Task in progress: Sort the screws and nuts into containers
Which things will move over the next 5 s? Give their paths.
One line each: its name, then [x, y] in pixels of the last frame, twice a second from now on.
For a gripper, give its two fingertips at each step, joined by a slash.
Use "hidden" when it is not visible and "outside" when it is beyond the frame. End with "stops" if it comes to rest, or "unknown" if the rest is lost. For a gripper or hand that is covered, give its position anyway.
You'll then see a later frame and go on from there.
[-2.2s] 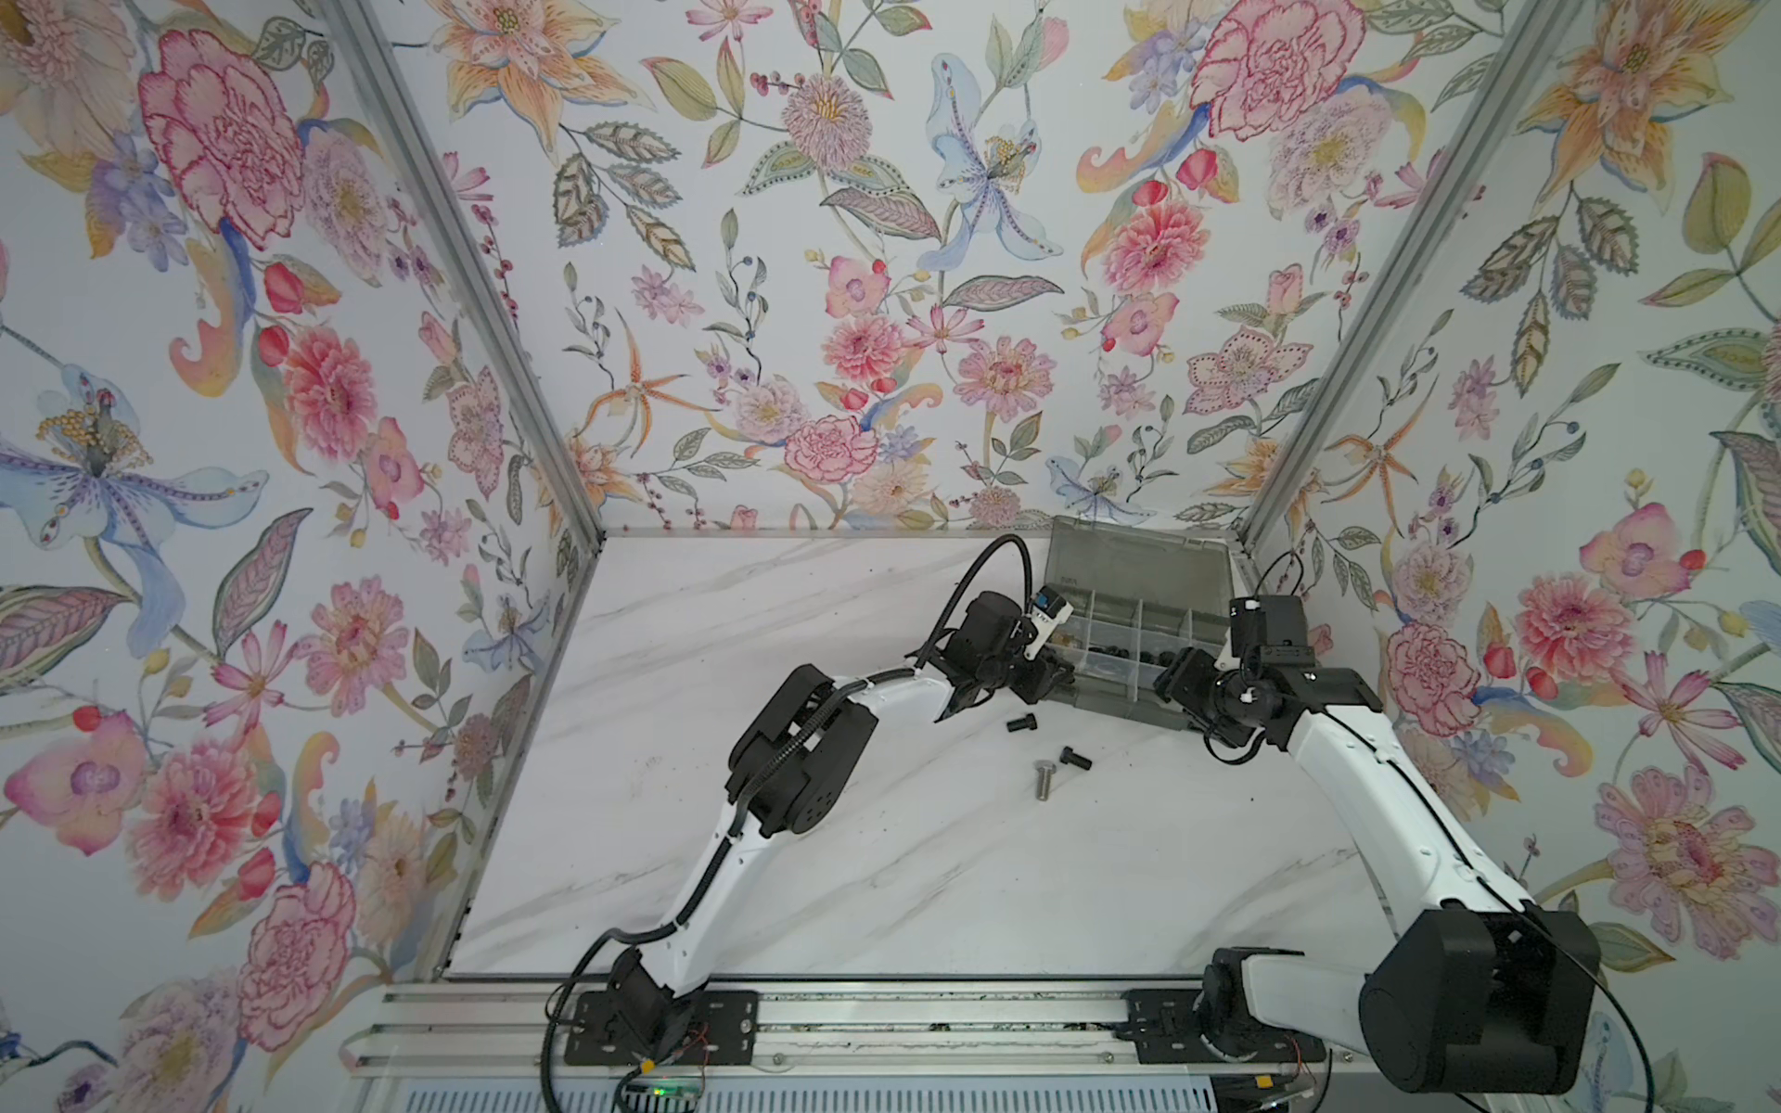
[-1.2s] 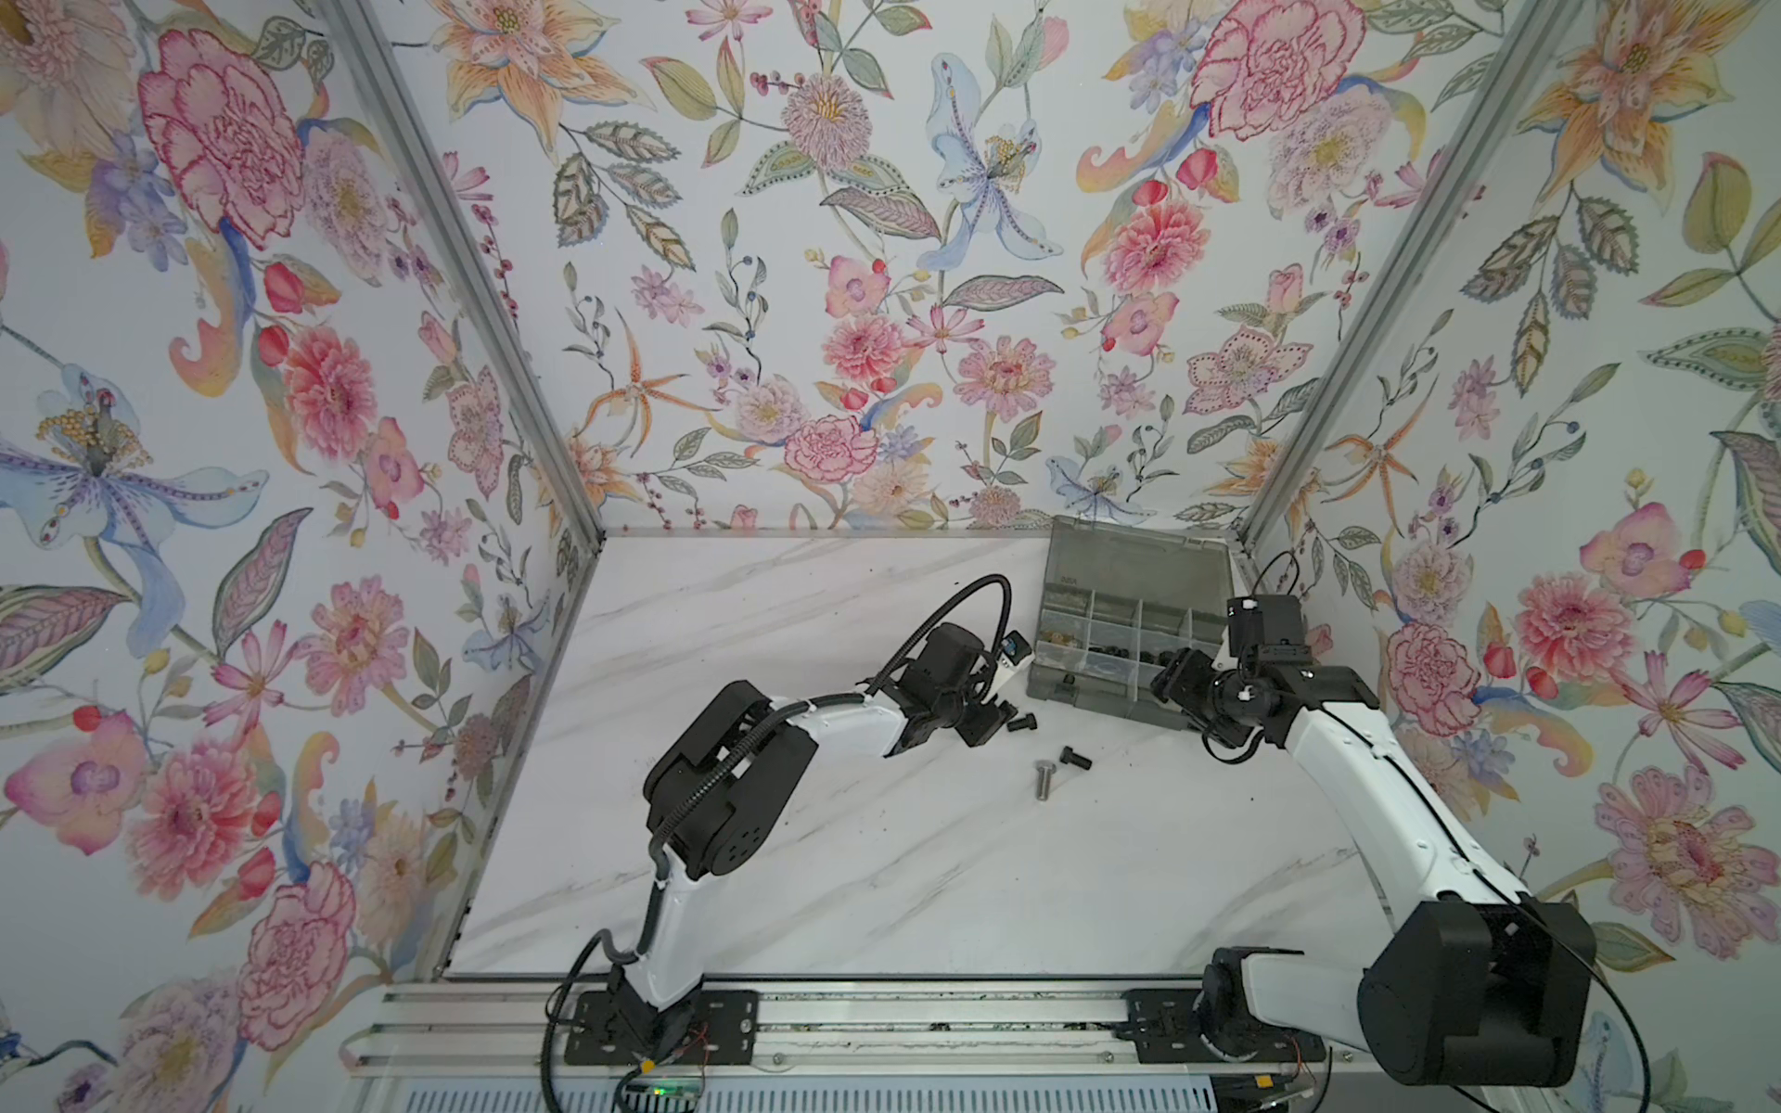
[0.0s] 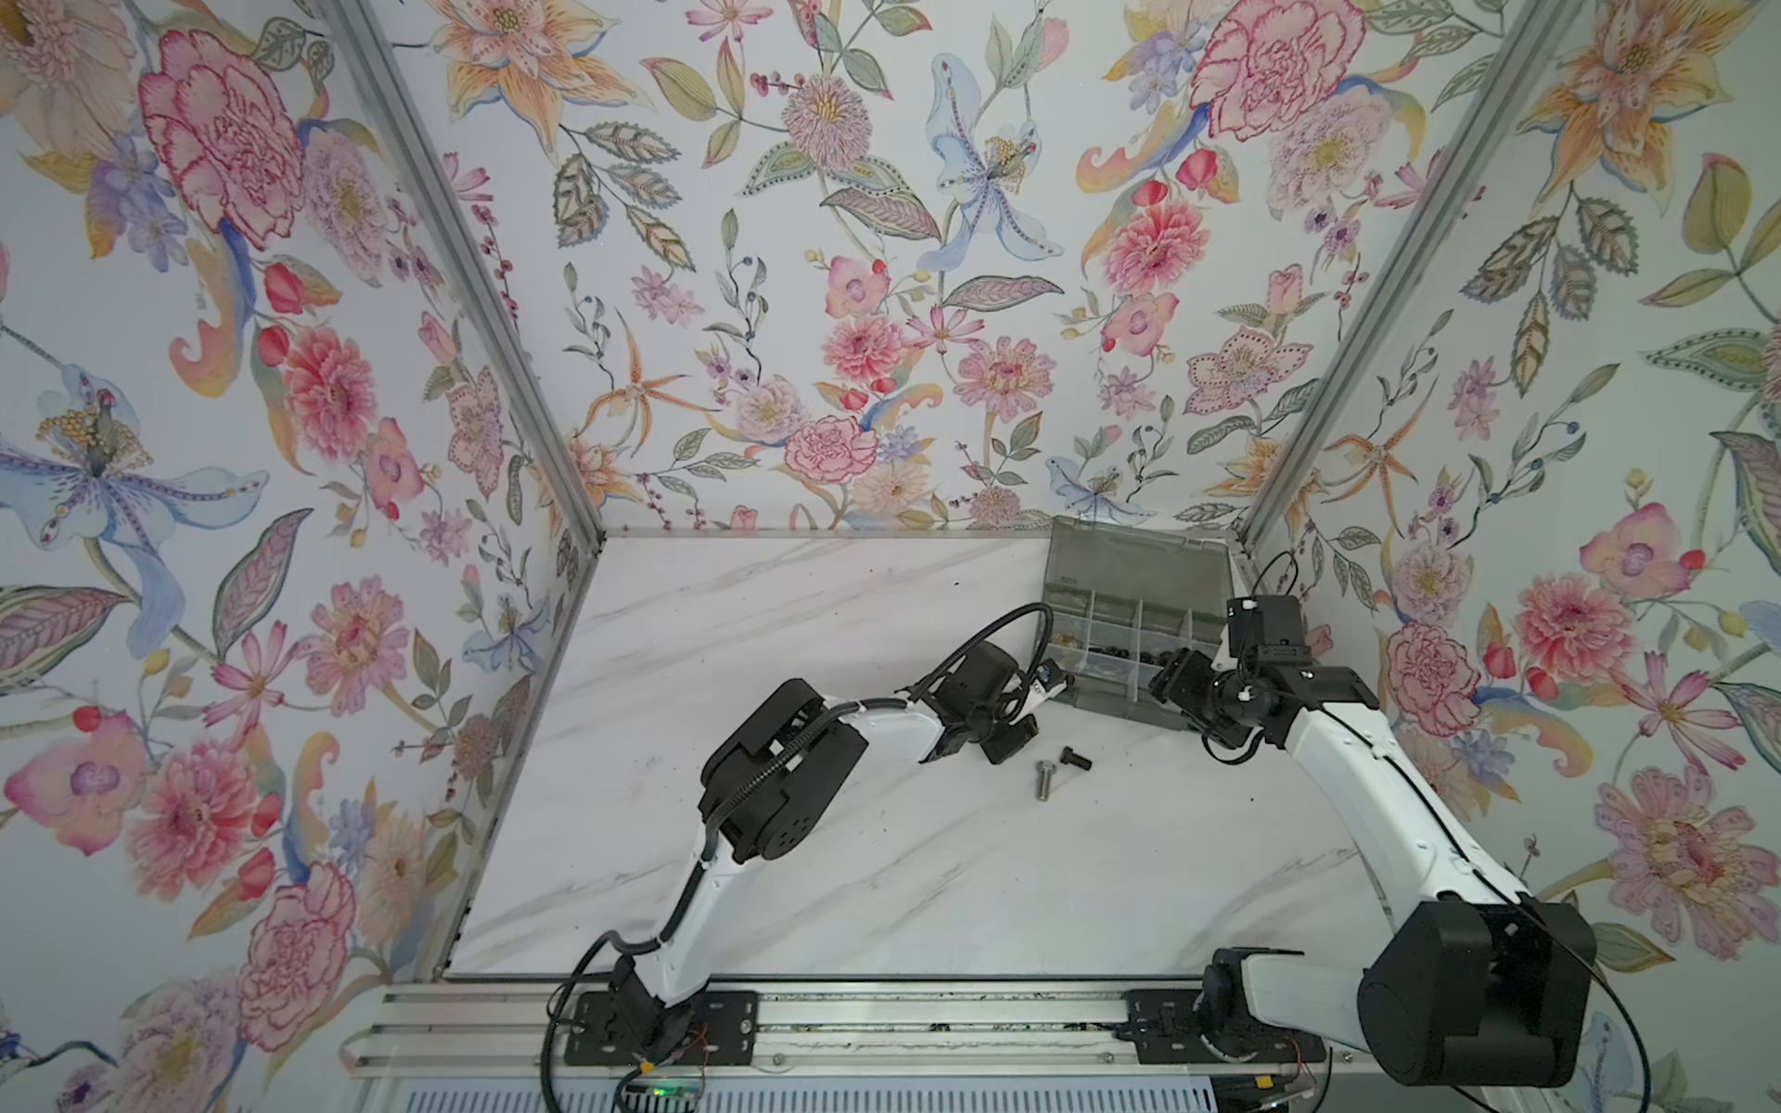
black bolt: [1024, 723] [1024, 723] [1032, 720] [1056, 694] [1074, 643] [1077, 659] [1085, 659] hidden hidden hidden hidden
robot's left gripper: [1020, 712]/[1035, 735] [1025, 718]/[1034, 732] [1029, 718]/[1037, 731] [1058, 681]/[1067, 693] [1080, 623]/[1090, 635] [1070, 649]/[1079, 659] [1067, 639]/[1084, 657] [992, 595]/[1035, 624] [937, 642]/[988, 668] stops
robot's right gripper: [1153, 684]/[1194, 714] [1152, 684]/[1194, 714] [1152, 684]/[1194, 714] [1153, 684]/[1195, 714] [1155, 684]/[1197, 714] [1155, 684]/[1196, 714] [1151, 683]/[1195, 713] [1101, 681]/[1149, 691] [1067, 737]/[1108, 718] [1059, 761]/[1094, 737] [1061, 773]/[1088, 751]

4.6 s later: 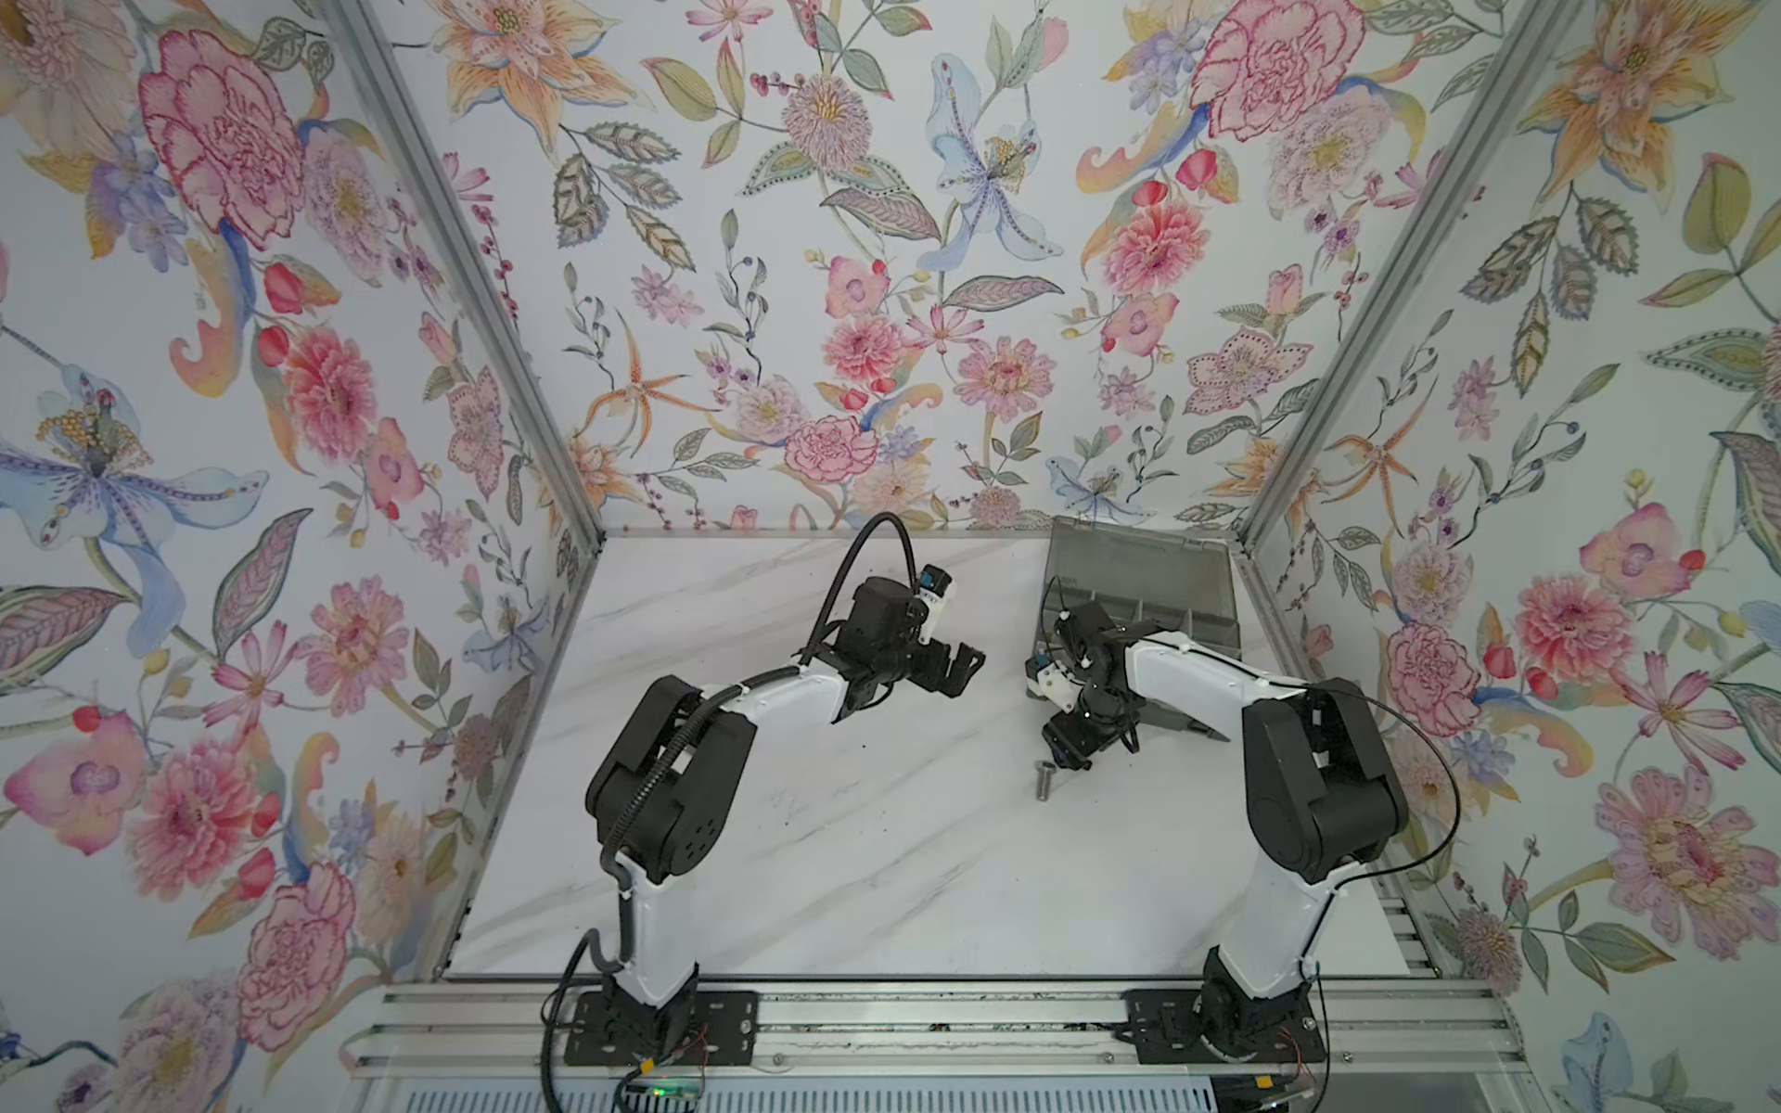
black bolt: [1074, 757] [1074, 760] [1076, 751] [1085, 705] [1105, 671] [1107, 665] [1102, 665] hidden hidden hidden hidden
robot's right gripper: [1060, 764]/[1093, 739] [1061, 774]/[1085, 754] [1063, 768]/[1074, 760] [1059, 740]/[1071, 734] [1099, 669]/[1112, 663] [1106, 660]/[1120, 654] [1098, 666]/[1113, 660] [1086, 662]/[1117, 651] [1049, 727]/[1095, 734] [1032, 760]/[1079, 773] [1034, 766]/[1073, 776]

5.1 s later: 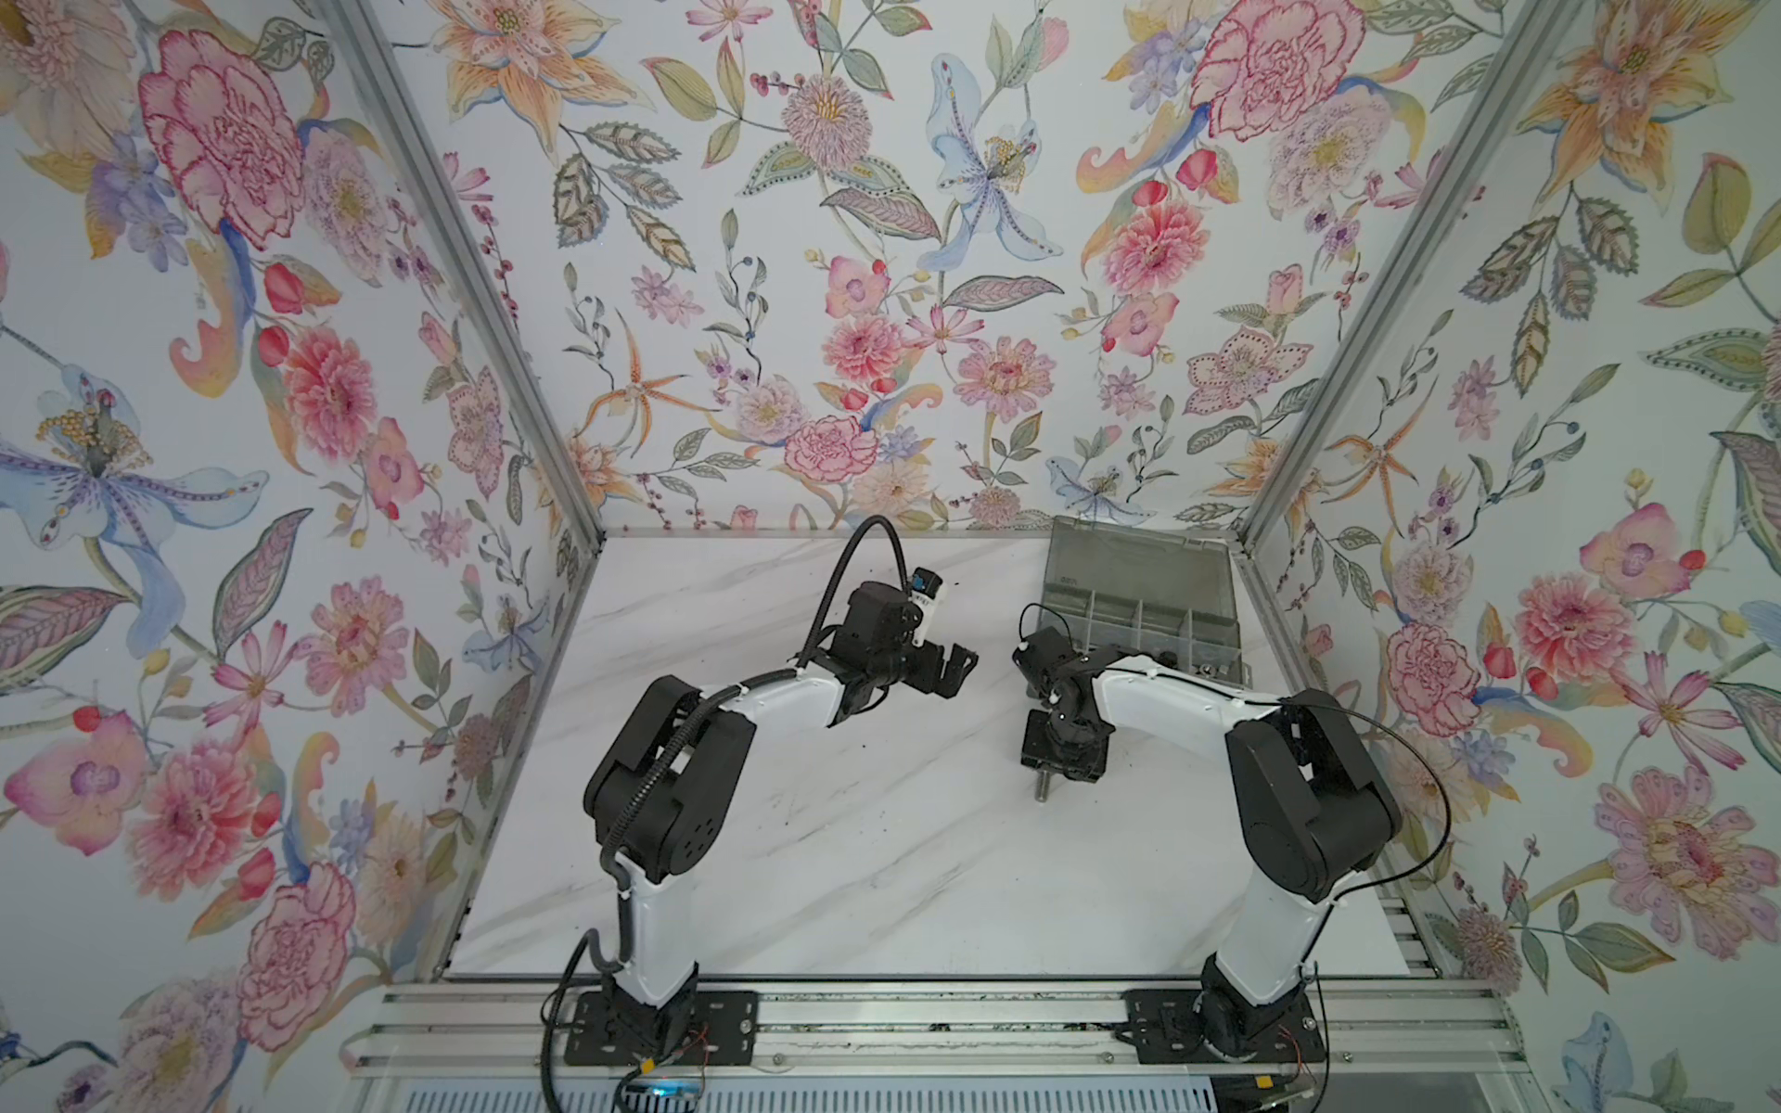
silver bolt: [1043, 779] [1043, 779] [1046, 774] [1079, 740] [1175, 682] [1173, 675] [1154, 683] stops
robot's left gripper: [921, 636]/[974, 659] [921, 635]/[974, 657] [919, 637]/[973, 660] [920, 634]/[973, 657] [920, 633]/[973, 656] [920, 632]/[973, 656] [919, 632]/[972, 655] [919, 632]/[972, 655] [918, 632]/[972, 655] [915, 629]/[969, 652] [854, 583]/[920, 606]
robot's right gripper: [1034, 766]/[1070, 775] [1031, 772]/[1054, 777] [1035, 770]/[1051, 773] [1062, 726]/[1078, 731] [1173, 666]/[1190, 672] [1171, 663]/[1188, 661] [1156, 666]/[1172, 662] [1153, 674]/[1169, 670] [1149, 677]/[1167, 672] [1141, 675]/[1168, 668] [1145, 619]/[1193, 614]

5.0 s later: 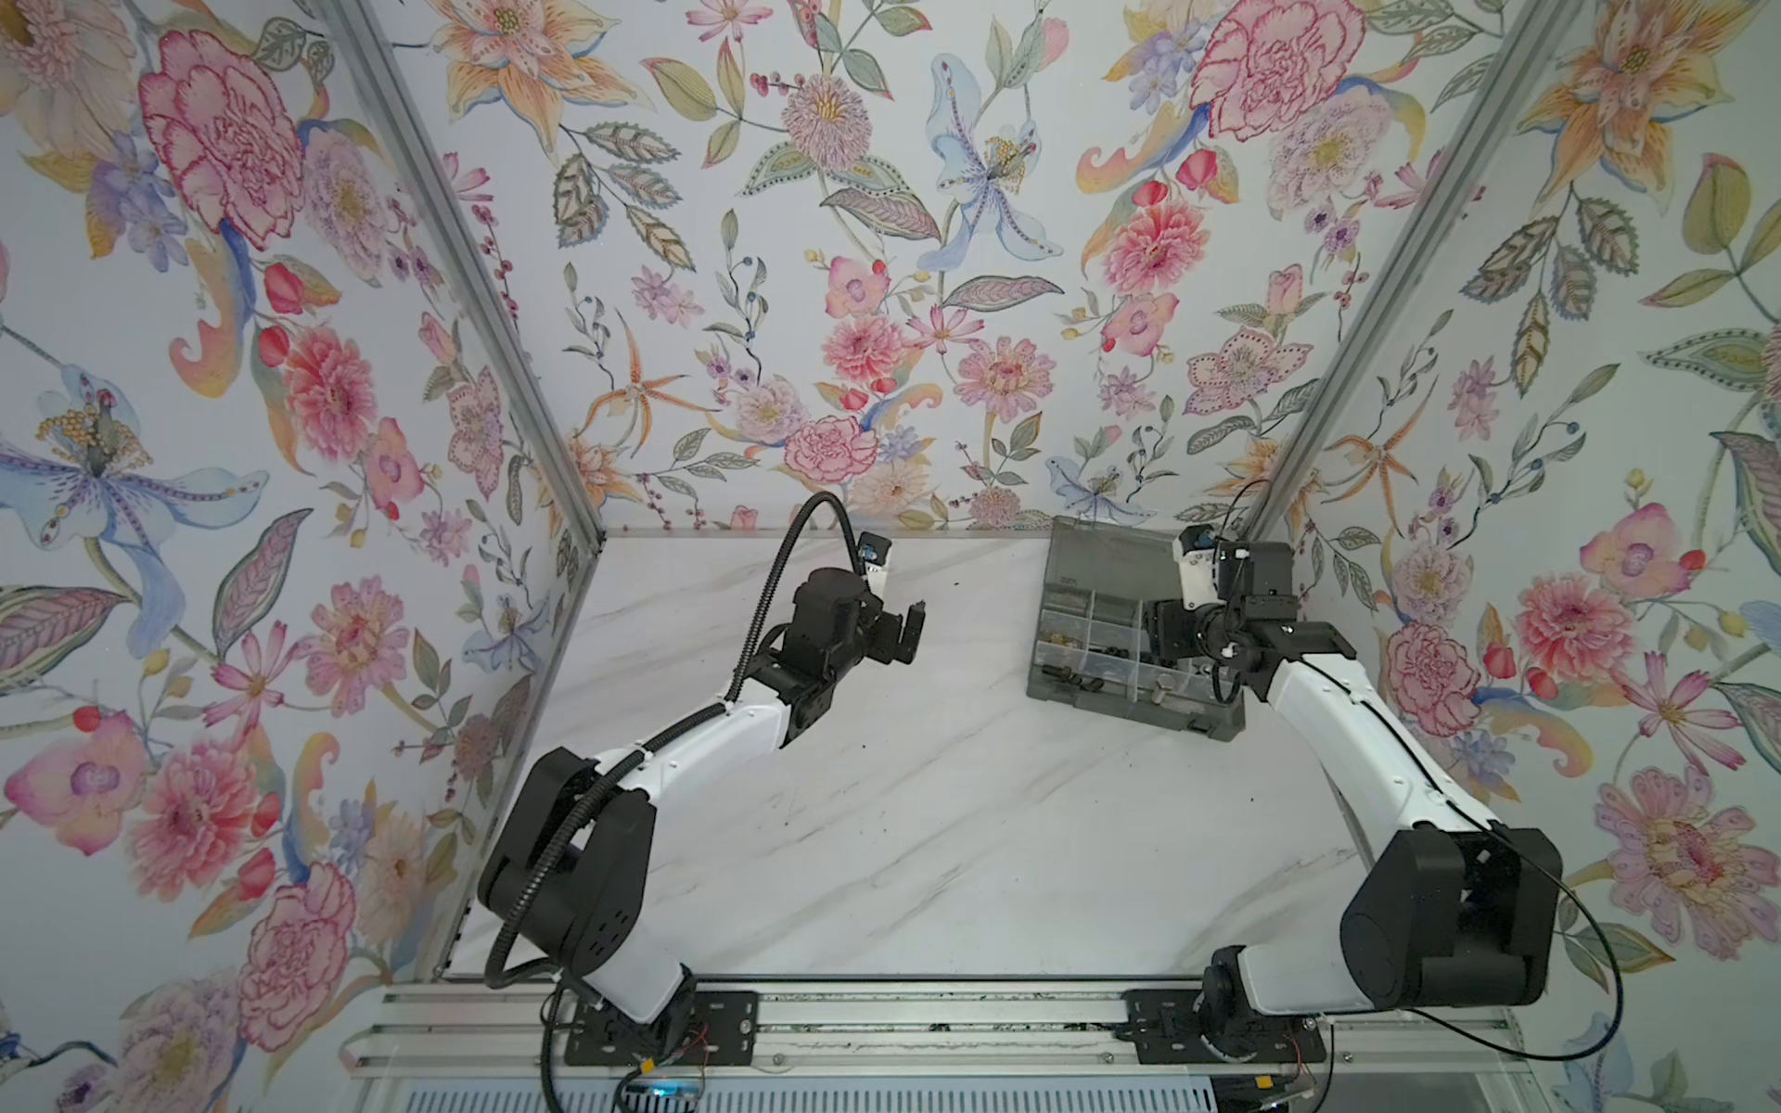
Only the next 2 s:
robot's left gripper: [854, 583]/[920, 606] [742, 588]/[817, 597] [660, 634]/[736, 633] [639, 697]/[713, 692] [631, 695]/[706, 685]
robot's right gripper: [1145, 619]/[1193, 614] [1128, 668]/[1185, 667] [1127, 684]/[1195, 684] [1141, 678]/[1211, 682] [1144, 680]/[1215, 686]

